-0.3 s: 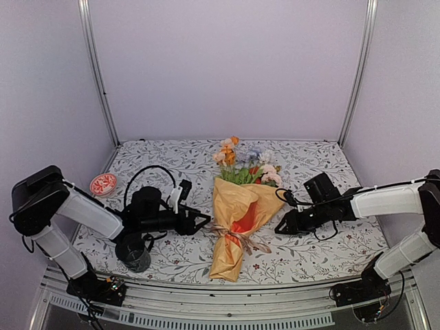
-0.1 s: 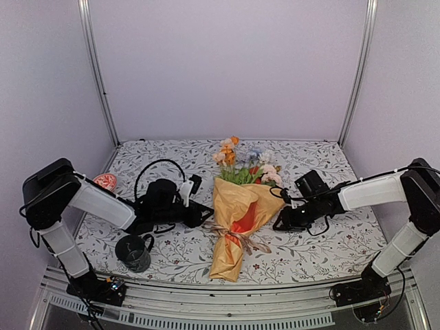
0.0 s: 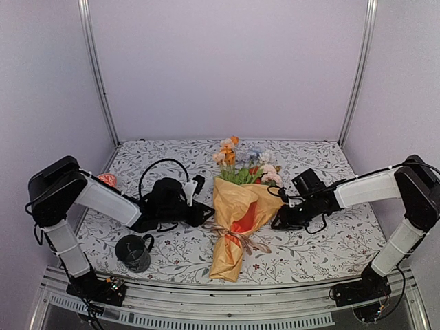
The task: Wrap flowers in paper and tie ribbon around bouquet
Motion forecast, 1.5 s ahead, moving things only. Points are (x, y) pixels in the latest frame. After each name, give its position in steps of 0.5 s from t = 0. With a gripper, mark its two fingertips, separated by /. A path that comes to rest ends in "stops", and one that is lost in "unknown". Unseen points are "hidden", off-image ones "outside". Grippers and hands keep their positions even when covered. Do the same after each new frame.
paper-wrapped flower bouquet: (241, 204) (243, 201) (245, 199) (247, 197)
robot's left gripper: (208, 209)/(214, 212) (223, 218)/(227, 220) (183, 176)/(202, 181) (105, 169)/(131, 164)
robot's right gripper: (273, 226)/(279, 227) (275, 199)/(282, 201) (326, 172)/(341, 183) (334, 175)/(352, 184)

